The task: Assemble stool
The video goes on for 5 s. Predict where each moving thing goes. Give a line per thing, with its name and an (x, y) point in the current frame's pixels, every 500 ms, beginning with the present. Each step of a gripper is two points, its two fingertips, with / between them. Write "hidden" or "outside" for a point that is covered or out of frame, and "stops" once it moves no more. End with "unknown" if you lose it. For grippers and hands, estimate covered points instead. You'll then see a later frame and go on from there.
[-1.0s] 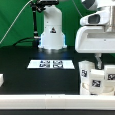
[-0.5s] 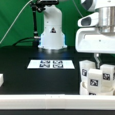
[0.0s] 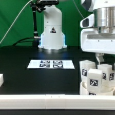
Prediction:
gripper: (105, 68)/(114, 69) (106, 67)/(113, 70) (107, 68)/(109, 70) (111, 68)/(108, 70) outside/(114, 65) (111, 59)/outside (107, 60)/outside (105, 61)/outside (109, 61)/outside (108, 62)/outside (110, 64)/outside

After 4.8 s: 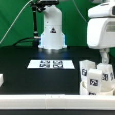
white tagged stool leg: (106, 76) (106, 76) (106, 77) (106, 77) (107, 77) (108, 77) (109, 77) (109, 78) stops
white tagged stool leg: (95, 81) (95, 81) (94, 82) (93, 82) (93, 82) (93, 82) (93, 81) (91, 80) (89, 79) (87, 77) (88, 73)
white tagged stool leg: (88, 73) (88, 73) (88, 73) (88, 73) (88, 73) (88, 73) (89, 73) (90, 72) (92, 72) (95, 70) (97, 68)
round white stool seat: (97, 90) (97, 90) (97, 90) (97, 90) (97, 90) (97, 90) (97, 90) (97, 89) (96, 89) (96, 88) (95, 86)
gripper: (108, 63)/outside (107, 67)/outside (105, 70)/(112, 67) (106, 69)/(111, 67) (104, 69)/(112, 68) (104, 68)/outside (104, 67)/outside (105, 68)/outside (108, 68)/(114, 70) (110, 67)/(112, 70) (113, 67)/(112, 70)

